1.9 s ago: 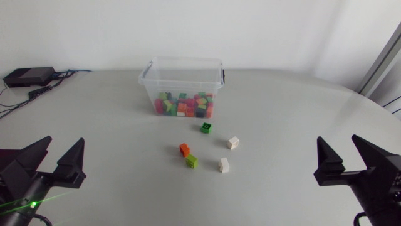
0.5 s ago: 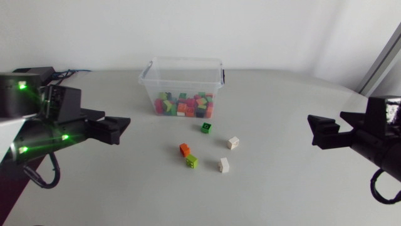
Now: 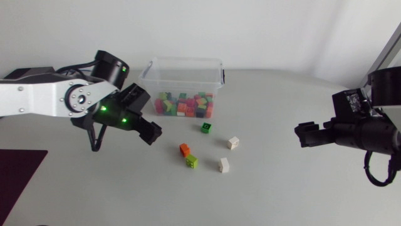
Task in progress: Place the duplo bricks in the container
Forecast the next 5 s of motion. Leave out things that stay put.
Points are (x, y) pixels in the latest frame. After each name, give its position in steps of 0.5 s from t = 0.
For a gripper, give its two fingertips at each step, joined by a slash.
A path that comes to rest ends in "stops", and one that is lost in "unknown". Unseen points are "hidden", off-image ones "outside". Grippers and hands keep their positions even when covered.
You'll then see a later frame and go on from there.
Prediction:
orange duplo brick: (185, 149) (185, 149) (185, 149) (185, 149) (184, 150) (184, 148) (185, 145) (184, 136) (175, 108) (175, 87) (177, 91)
robot's left gripper: (144, 123)/(162, 138) (164, 136)/(174, 154) (172, 138)/(182, 155) (175, 143)/(183, 159) (178, 146)/(190, 161) (178, 148)/(189, 159) (181, 151)/(188, 158) (180, 136)/(186, 142) (170, 108)/(177, 113) (171, 83)/(179, 87) (171, 73)/(179, 77)
robot's right gripper: (291, 134)/(321, 129) (279, 148)/(303, 136) (267, 146)/(289, 133) (262, 147)/(282, 133) (261, 146)/(282, 132) (258, 147)/(279, 132) (248, 151)/(266, 136) (231, 152)/(247, 139) (227, 148)/(241, 137) (229, 151)/(237, 145) (230, 139)/(236, 135)

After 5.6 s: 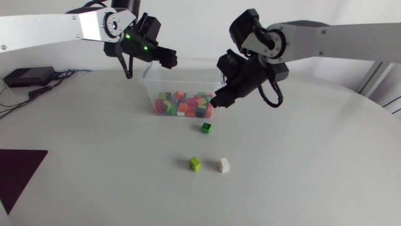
robot's left gripper: (161, 61)/(178, 66) (149, 94)/(161, 109) (155, 121)/(163, 140) (160, 135)/(166, 156) (175, 150)/(179, 172) (181, 150)/(193, 168) (183, 160)/(195, 177) (187, 162)/(195, 173) (188, 163)/(197, 173) (191, 163)/(199, 172) (183, 151)/(189, 157)
robot's right gripper: (219, 108)/(226, 103) (207, 75)/(215, 71) (202, 71)/(209, 67) (190, 70)/(203, 64) (219, 56)/(242, 47) (232, 87)/(255, 78) (237, 108)/(260, 97) (234, 135)/(255, 121) (234, 141)/(254, 125) (235, 142)/(256, 127) (227, 162)/(245, 148)

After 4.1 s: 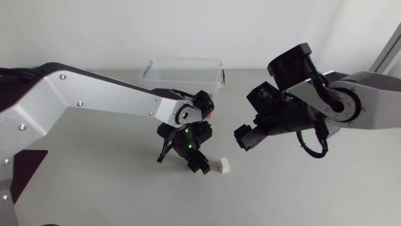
lime green duplo brick: hidden hidden (190, 159) hidden hidden hidden (171, 97) (166, 104) stops
white duplo brick: (224, 165) (224, 165) (224, 165) (224, 165) (224, 164) (226, 152) (221, 118) (212, 90) hidden hidden hidden
robot's left gripper: (188, 162)/(197, 173) (191, 164)/(198, 172) (181, 144)/(187, 150) (171, 128)/(178, 134) (166, 89)/(174, 94) (165, 60)/(174, 63) (162, 56)/(179, 62) (137, 57)/(161, 68) (119, 71)/(144, 85) (113, 75)/(139, 88) (108, 80)/(134, 94)
robot's right gripper: (234, 141)/(254, 126) (235, 143)/(255, 127) (224, 164)/(243, 151) (214, 168)/(234, 158) (220, 171)/(231, 166) (223, 154)/(229, 152) (219, 125)/(225, 123) (207, 79)/(214, 77) (193, 76)/(199, 74) (189, 66)/(195, 65) (182, 77)/(200, 70)

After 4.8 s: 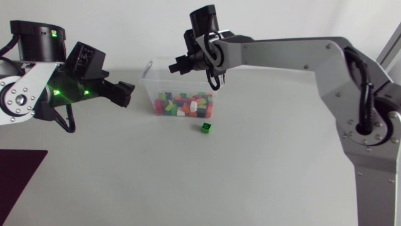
dark green duplo brick: (206, 128) (206, 128) (206, 128) (206, 128) (206, 128) (206, 128) (204, 128) (203, 125) (203, 108) (200, 78) (193, 67)
robot's left gripper: (110, 77)/(136, 91) (99, 89)/(126, 103) (83, 99)/(112, 113) (71, 105)/(103, 115) (72, 108)/(103, 118) (72, 108)/(103, 118) (71, 111)/(103, 120) (71, 113)/(102, 123) (63, 116)/(96, 124) (57, 122)/(92, 130) (51, 124)/(87, 129)
robot's right gripper: (182, 67)/(193, 63) (195, 79)/(217, 71) (199, 120)/(217, 107) (204, 130)/(220, 118) (206, 139)/(219, 126) (205, 135)/(212, 127) (202, 136)/(209, 128) (200, 133)/(205, 128) (203, 110)/(208, 105) (198, 81)/(205, 75) (190, 73)/(197, 69)

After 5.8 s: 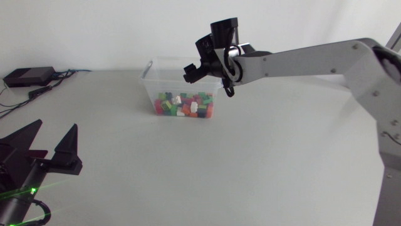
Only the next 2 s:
robot's left gripper: (45, 122)/(82, 128) (37, 125)/(76, 130) (37, 125)/(76, 131) (42, 129)/(80, 135) (45, 133)/(83, 138)
robot's right gripper: (189, 71)/(208, 61) (229, 47)/(257, 36) (287, 54)/(325, 43) (327, 80)/(373, 69) (333, 107)/(379, 100)

